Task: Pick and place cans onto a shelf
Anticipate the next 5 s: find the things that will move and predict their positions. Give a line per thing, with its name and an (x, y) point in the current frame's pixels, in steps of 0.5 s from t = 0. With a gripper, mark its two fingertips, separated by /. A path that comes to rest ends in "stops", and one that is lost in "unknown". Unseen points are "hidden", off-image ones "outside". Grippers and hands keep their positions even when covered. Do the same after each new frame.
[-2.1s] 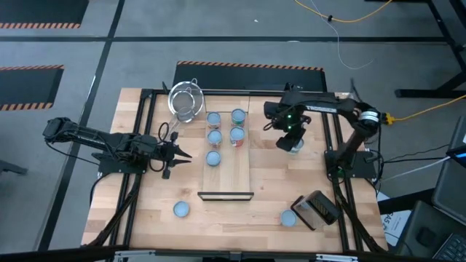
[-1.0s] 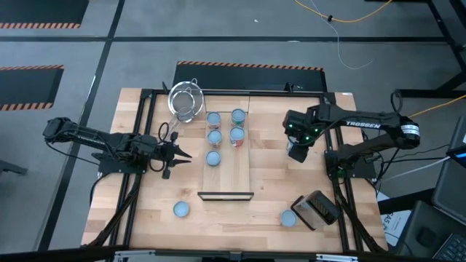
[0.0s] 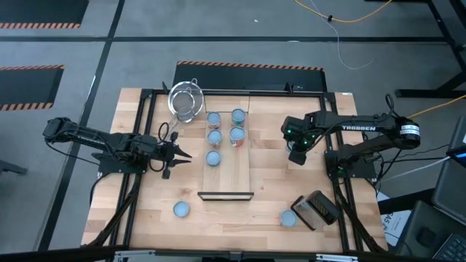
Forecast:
can with teal and white label: (295, 146) (294, 146) (294, 146) (293, 146) (293, 146) (293, 146) (275, 138) (251, 142) (240, 155) (239, 158) (238, 158)
robot's right gripper: (295, 152)/(296, 149) (293, 150)/(294, 147) (293, 147)/(294, 144) (293, 147)/(294, 144) (294, 150)/(295, 147) (293, 147)/(293, 147) (279, 140)/(279, 140) (257, 143)/(257, 143) (245, 158)/(245, 158) (243, 161)/(243, 160) (243, 161)/(243, 161)

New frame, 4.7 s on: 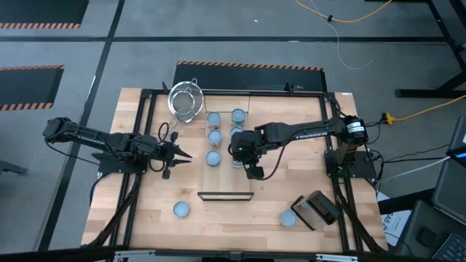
robot's left gripper: (192, 158)/(192, 161) (192, 158)/(192, 161) (192, 158)/(192, 161) (192, 158)/(191, 162) (192, 162)/(192, 164) (191, 164)/(190, 167) (194, 187)/(192, 190) (186, 222)/(185, 225) (182, 216)/(181, 219) (180, 214)/(179, 217) (180, 215)/(180, 215)
robot's right gripper: (244, 161)/(243, 161) (243, 161)/(243, 161) (243, 163)/(242, 159) (240, 163)/(239, 158) (254, 164)/(253, 159) (272, 171)/(272, 166) stops

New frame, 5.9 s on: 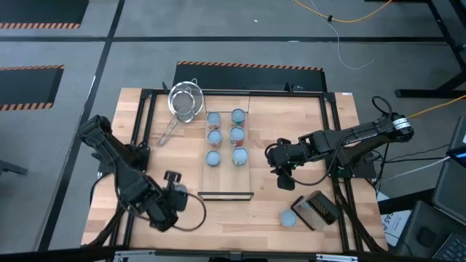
silver-topped can with tan label: (179, 192) (198, 172) (214, 158) hidden hidden hidden (215, 178) stops
robot's left gripper: (178, 202)/(178, 202) (192, 166)/(192, 166) (209, 166)/(209, 166) (216, 180)/(216, 180) (214, 187)/(214, 187) (214, 185)/(214, 185) (212, 175)/(212, 175) (212, 180)/(212, 180) stops

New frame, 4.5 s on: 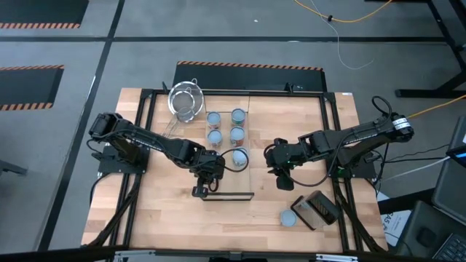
robot's left gripper: (213, 180)/(213, 181) (215, 178)/(214, 182) (203, 162)/(202, 166) (196, 171)/(195, 175) (205, 178)/(205, 181) (210, 181)/(208, 186) (212, 182)/(210, 186) (213, 180)/(211, 184) (212, 182)/(212, 183) (209, 190)/(208, 190) (205, 183)/(205, 183)
robot's right gripper: (269, 173)/(269, 168) (269, 173)/(269, 168) (272, 182)/(271, 177) (262, 181)/(261, 176) (259, 173)/(257, 167) stops

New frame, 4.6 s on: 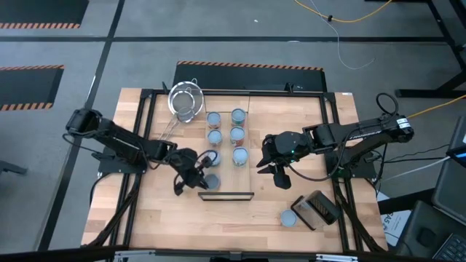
robot's left gripper: (208, 188)/(208, 188) (205, 181)/(205, 181) (202, 181)/(202, 182) (203, 184)/(203, 184) (205, 184)/(204, 185) (206, 184)/(204, 185) (209, 181)/(207, 182) (204, 170)/(202, 172) (194, 159)/(193, 162) stops
robot's right gripper: (259, 173)/(258, 168) (259, 173)/(258, 168) (259, 173)/(258, 168) (259, 173)/(258, 168) (259, 173)/(257, 168) (259, 173)/(257, 168) (259, 173)/(258, 168) (260, 184)/(259, 179) (272, 205)/(271, 199) (278, 212)/(277, 206) (282, 213)/(281, 208)

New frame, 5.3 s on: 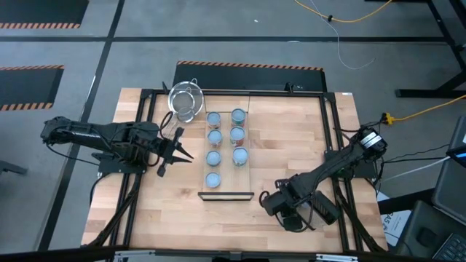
silver-topped can with orange label: (288, 218) hidden hidden hidden hidden (291, 163) (288, 153) (285, 144) (282, 141) stops
robot's right gripper: (285, 213)/(283, 208) (286, 214)/(285, 209) (286, 213)/(285, 210) (281, 210)/(281, 209) (287, 194)/(287, 194) (297, 153)/(297, 153) (287, 137)/(288, 137) (290, 139)/(290, 139) (289, 139)/(291, 139) (285, 135)/(287, 134) (283, 144)/(284, 142)

